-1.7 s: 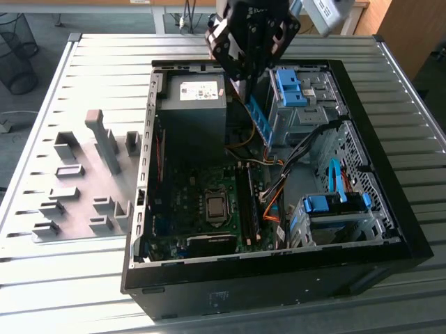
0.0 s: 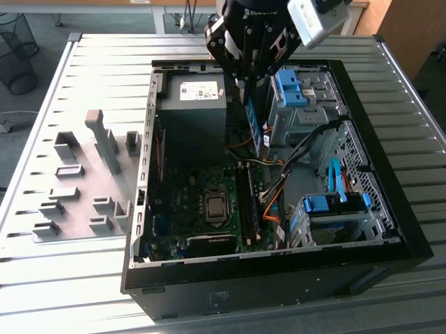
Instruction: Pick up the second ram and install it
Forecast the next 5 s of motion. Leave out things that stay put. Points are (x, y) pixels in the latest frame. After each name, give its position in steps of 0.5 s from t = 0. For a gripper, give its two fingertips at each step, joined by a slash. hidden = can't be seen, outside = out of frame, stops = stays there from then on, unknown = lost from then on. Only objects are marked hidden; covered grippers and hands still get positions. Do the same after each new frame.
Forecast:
blue RAM stick: (252, 119) (251, 119) (250, 120) (250, 120) (249, 122) (249, 124) (249, 127) (248, 130) (248, 133) (248, 136) (248, 138)
black robot gripper: (243, 106)/(247, 106) (243, 107)/(247, 106) (243, 107)/(247, 107) (243, 108)/(247, 107) (243, 109)/(247, 108) (243, 112)/(247, 111) (242, 115)/(247, 115) (242, 118)/(247, 118) (242, 121)/(247, 121) (242, 124)/(247, 124) (241, 126)/(246, 126)

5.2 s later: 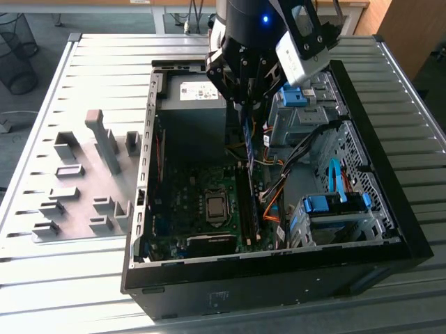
blue RAM stick: (247, 139) (247, 142) (247, 145) (247, 148) (247, 150) (247, 152) (247, 154) (247, 155) (247, 157) stops
black robot gripper: (241, 127)/(246, 127) (241, 130)/(246, 129) (241, 132)/(246, 132) (240, 135)/(245, 134) (240, 137)/(245, 136) (240, 139)/(245, 138) (240, 140)/(245, 139) (240, 141)/(245, 140) (240, 142)/(245, 142) stops

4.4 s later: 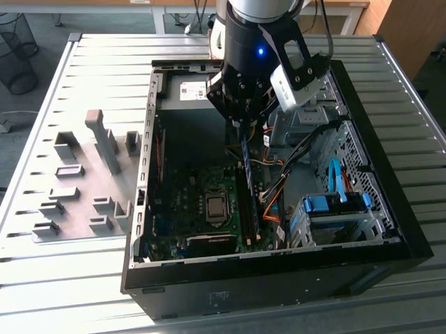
blue RAM stick: (247, 158) (246, 159) (246, 161) (246, 163) (246, 164) (246, 165) (246, 166) (246, 167) (246, 169) stops
black robot gripper: (240, 143)/(245, 143) (240, 145)/(245, 144) (240, 146)/(245, 146) (240, 148)/(245, 147) (240, 149)/(245, 149) (240, 150)/(245, 150) (240, 151)/(245, 151) (240, 153)/(245, 152) (240, 154)/(245, 154) stops

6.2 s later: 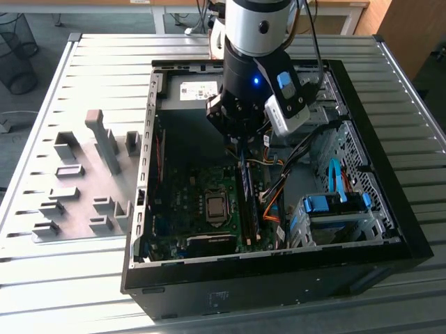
blue RAM stick: (244, 173) (244, 175) (244, 176) (245, 179) (247, 182) (247, 185) (247, 188) (247, 191) (247, 194) (247, 197) (247, 198)
black robot gripper: (239, 159)/(244, 158) (239, 161)/(244, 161) (240, 163)/(244, 162) (241, 166)/(246, 165) (242, 169)/(247, 168) (243, 172)/(248, 172) (243, 176)/(248, 175) (243, 179)/(248, 178) (243, 182)/(248, 181) (243, 184)/(248, 184) (242, 186)/(247, 186)

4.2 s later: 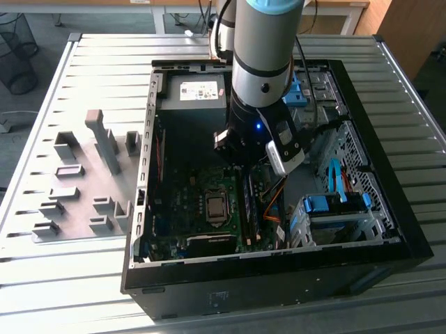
blue RAM stick: (247, 196) (247, 197) (246, 199) (246, 202) (246, 202) (246, 204) stops
black robot gripper: (243, 183)/(248, 182) (243, 185)/(248, 184) (242, 188)/(247, 187) (242, 191)/(247, 190) (242, 191)/(247, 191) (241, 193)/(246, 192) stops

